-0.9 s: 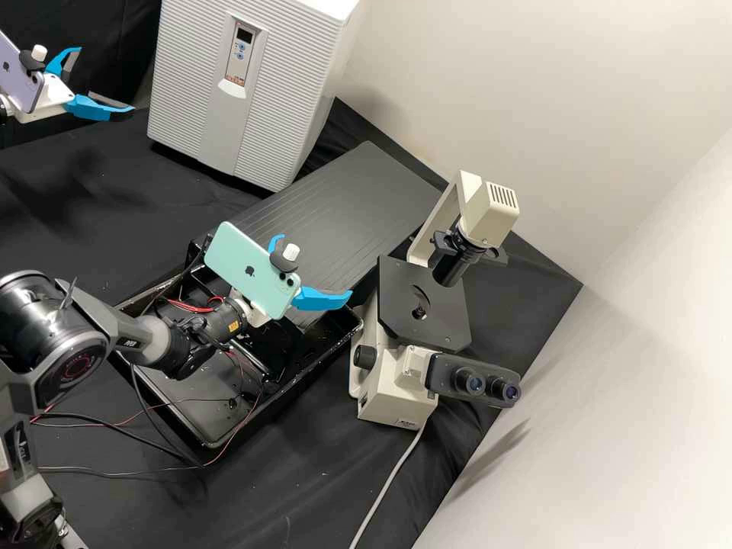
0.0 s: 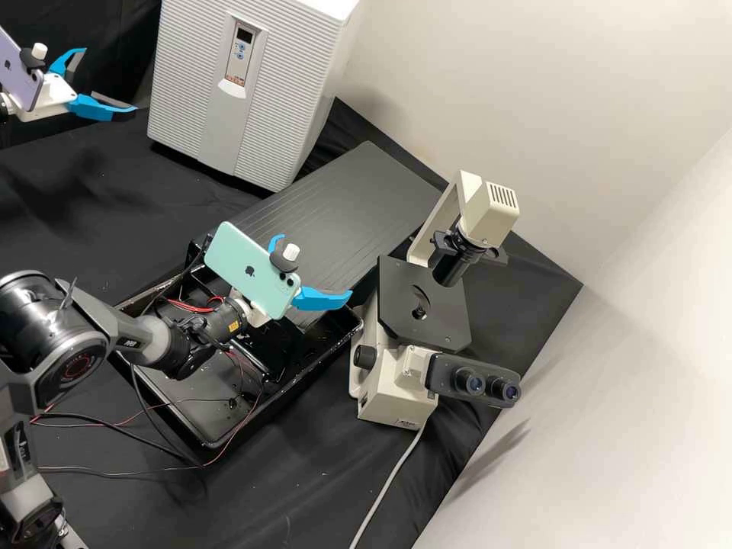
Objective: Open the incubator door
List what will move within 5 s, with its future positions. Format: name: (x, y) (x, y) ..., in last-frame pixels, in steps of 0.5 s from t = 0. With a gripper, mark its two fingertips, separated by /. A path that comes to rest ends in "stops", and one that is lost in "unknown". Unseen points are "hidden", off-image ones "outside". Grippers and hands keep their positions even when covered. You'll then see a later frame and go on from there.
left gripper: (87, 49)/(138, 109) (103, 38)/(148, 96) (136, 26)/(171, 89) (148, 7)/(183, 68) (158, 23)/(195, 76) (164, 35)/(201, 82) (164, 38)/(199, 84) (164, 39)/(198, 84) (164, 40)/(198, 84) (164, 40)/(197, 81) (164, 39)/(195, 72)

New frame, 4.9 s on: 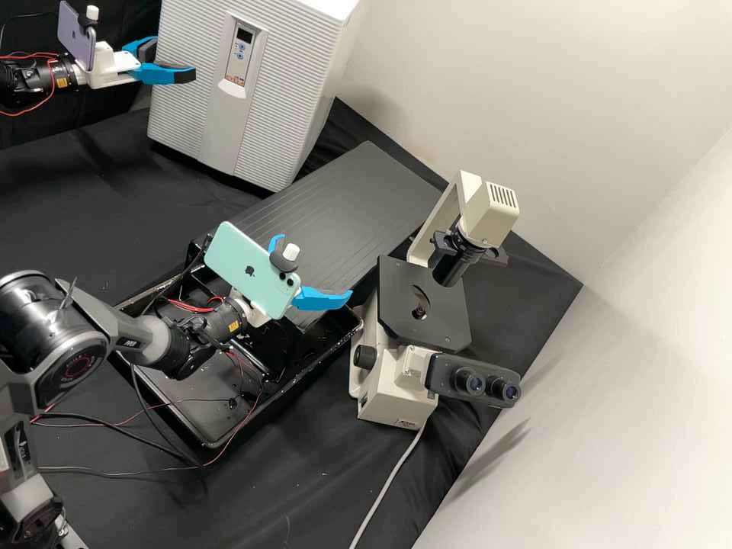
white ribbed incubator door: (244, 82) (244, 82) (244, 82) (243, 83) (243, 83) (242, 84) (244, 91) (252, 105) (260, 119) (261, 124) (254, 119)
left gripper: (164, 39)/(196, 73) (164, 39)/(191, 65) (164, 41)/(187, 64) (163, 42)/(185, 64) (162, 42)/(184, 64) (160, 43)/(182, 65) (157, 50)/(175, 70) (151, 63)/(163, 81) (145, 76)/(151, 91) (124, 69)/(133, 86) (89, 41)/(111, 64)

